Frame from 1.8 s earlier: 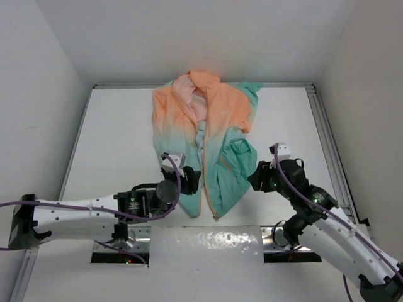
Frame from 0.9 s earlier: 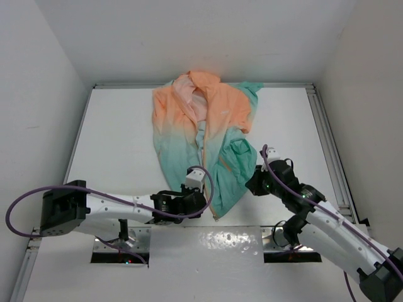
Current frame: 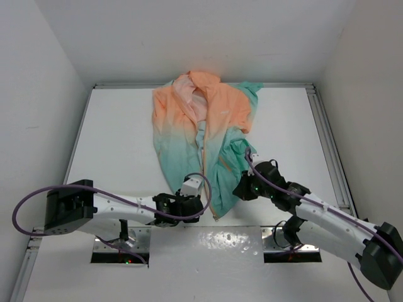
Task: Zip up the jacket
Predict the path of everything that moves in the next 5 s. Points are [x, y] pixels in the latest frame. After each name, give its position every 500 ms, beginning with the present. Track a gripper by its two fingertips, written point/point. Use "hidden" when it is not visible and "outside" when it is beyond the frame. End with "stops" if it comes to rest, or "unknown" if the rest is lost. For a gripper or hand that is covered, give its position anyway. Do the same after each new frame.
robot's left gripper: [189, 207]/[194, 209] [196, 207]/[196, 207] [191, 188]/[191, 188] [193, 189]/[193, 189] [195, 189]/[195, 189] [194, 189]/[195, 189] [194, 188]/[197, 189] [197, 188]/[197, 188] [195, 190]/[195, 190] [188, 191]/[188, 191] [187, 194]/[187, 194]
robot's right gripper: [233, 192]/[233, 192] [230, 194]/[230, 194] [207, 188]/[213, 188] [199, 184]/[203, 184] [196, 183]/[199, 184] [196, 184]/[196, 184] [197, 185]/[197, 185] [197, 183]/[197, 183] [199, 185]/[205, 186] [222, 204]/[222, 204] [226, 214]/[228, 213]

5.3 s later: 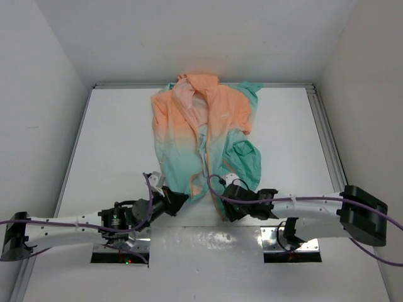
robot's left gripper: [187, 194]/[187, 194] [186, 193]/[186, 193] [186, 192]/[186, 192] [189, 186]/[189, 186] [187, 185]/[187, 185] [185, 187]/[185, 187] [184, 188]/[184, 188] [184, 188]/[184, 188] [183, 189]/[183, 189] [182, 188]/[182, 188] [190, 187]/[190, 187]
robot's right gripper: [227, 214]/[234, 210] [223, 216]/[228, 213] [219, 214]/[219, 214] [211, 194]/[211, 194] [218, 217]/[225, 215] [216, 214]/[222, 211] [215, 215]/[222, 210] [212, 217]/[220, 211] [212, 217]/[217, 212] [214, 215]/[214, 215] [210, 195]/[210, 195]

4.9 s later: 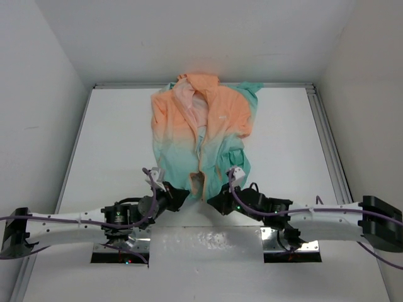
robot's left gripper: [188, 189]/[188, 189] [195, 183]/[195, 183] [196, 182]/[196, 182] [193, 181]/[193, 181] [196, 185]/[196, 185] [193, 185]/[193, 185] [193, 178]/[193, 178] [198, 181]/[198, 181] [200, 183]/[200, 183] stops
robot's right gripper: [209, 200]/[209, 200] [212, 188]/[212, 188] [210, 196]/[210, 196] [210, 201]/[210, 201] [213, 201]/[213, 201] [212, 193]/[212, 193] [216, 182]/[216, 182] [216, 192]/[216, 192] stops

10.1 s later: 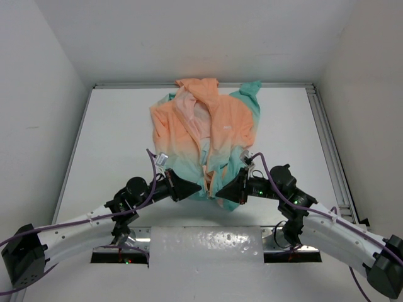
robot's left gripper: [200, 185]/[200, 185] [201, 186]/[201, 186] [201, 187]/[201, 187] [200, 188]/[200, 188] [200, 190]/[200, 190] [200, 190]/[200, 190] [199, 189]/[199, 189] [198, 190]/[198, 190] [201, 193]/[201, 193] [205, 200]/[205, 200] [207, 213]/[207, 213]
robot's right gripper: [216, 193]/[216, 193] [216, 192]/[216, 192] [215, 192]/[215, 192] [214, 190]/[214, 190] [212, 191]/[212, 191] [210, 188]/[210, 188] [207, 184]/[207, 184] [204, 180]/[204, 180] [203, 183]/[203, 183] [212, 187]/[212, 187] [219, 193]/[222, 192]

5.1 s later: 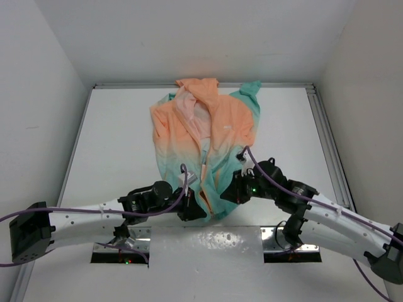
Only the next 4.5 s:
robot's left gripper: [206, 213]/[206, 213] [204, 215]/[204, 215] [205, 214]/[205, 214] [205, 215]/[205, 215] [205, 215]/[205, 215] [204, 217]/[204, 217] [204, 221]/[204, 221] [200, 218]/[205, 223] [178, 173]/[180, 173] [170, 173]/[173, 172]
robot's right gripper: [220, 196]/[220, 196] [218, 221]/[221, 219] [211, 221]/[213, 221] [210, 218]/[213, 218] [211, 217]/[211, 217] [210, 216]/[210, 216] [206, 204]/[206, 204] [209, 186]/[210, 186] [223, 188]/[223, 188] [233, 192]/[233, 192]

